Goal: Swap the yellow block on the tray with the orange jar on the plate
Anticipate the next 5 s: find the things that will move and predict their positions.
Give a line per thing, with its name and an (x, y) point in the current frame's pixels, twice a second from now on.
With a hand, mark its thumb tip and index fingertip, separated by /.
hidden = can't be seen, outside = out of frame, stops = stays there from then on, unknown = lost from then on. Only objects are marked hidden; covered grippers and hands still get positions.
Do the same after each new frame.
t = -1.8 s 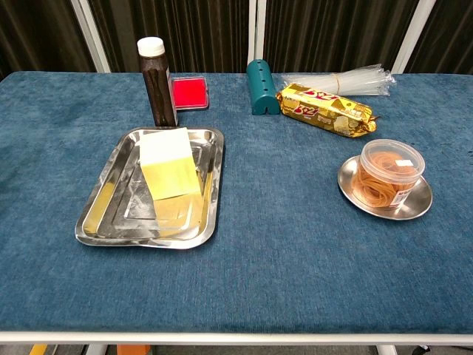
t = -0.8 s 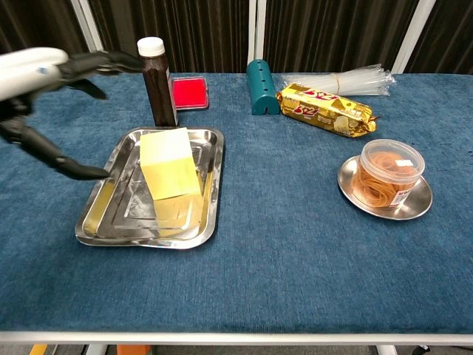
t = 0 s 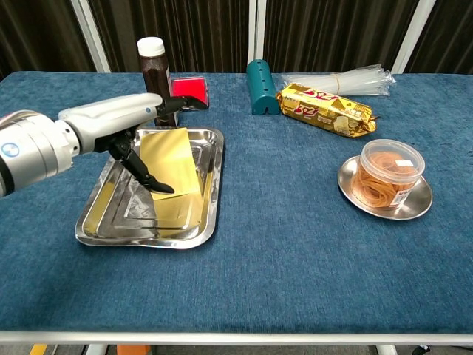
yellow block: (169, 163) (179, 154) (222, 130) (274, 128) (295, 140) (299, 143) stops
clear jar of orange rubber bands: (387, 175) (387, 175) (387, 175) (387, 175) (387, 175) (387, 175) (387, 175) (387, 175) (384, 174) (320, 160) (281, 178)
left robot hand: (174, 192)/(207, 108) (195, 167)/(219, 105) (244, 138)/(267, 85) (293, 133)/(319, 81) (283, 140)/(311, 78) (163, 132)/(186, 52) outside outside outside outside outside
right robot hand: outside outside outside outside outside outside (463, 186)/(434, 91) (404, 199)/(373, 114) (393, 192)/(370, 138) (332, 180)/(301, 118) (296, 199)/(254, 123)

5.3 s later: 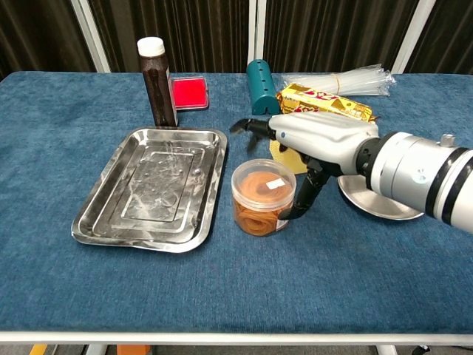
yellow block: (299, 143) (299, 143) (299, 143) (342, 145) (402, 153) (398, 167) (394, 172) stops
clear jar of orange rubber bands: (263, 197) (263, 197) (263, 197) (263, 197) (263, 197) (263, 197) (263, 197) (263, 197) (263, 197) (263, 197) (256, 181)
left robot hand: outside outside outside outside outside outside outside (117, 162)/(166, 58) (220, 208)/(293, 114) (257, 224)/(319, 161) (258, 204)/(299, 167)
right robot hand: (279, 217)/(231, 131) (328, 142)/(287, 48) (308, 157)/(271, 92) (343, 159)/(314, 110) (404, 169)/(376, 119) (407, 174)/(376, 112) (416, 160)/(380, 71) outside outside outside outside

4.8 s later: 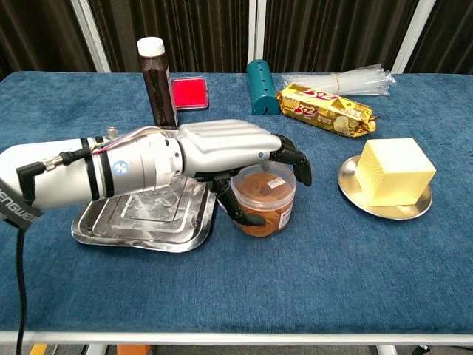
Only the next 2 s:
clear jar of orange rubber bands: (263, 197) (245, 156) (192, 155) (168, 149) (164, 145)
left robot hand: (265, 221)/(308, 184) (249, 179)/(286, 142) (198, 174)/(225, 142) (175, 165)/(211, 112) (91, 147)/(130, 58)

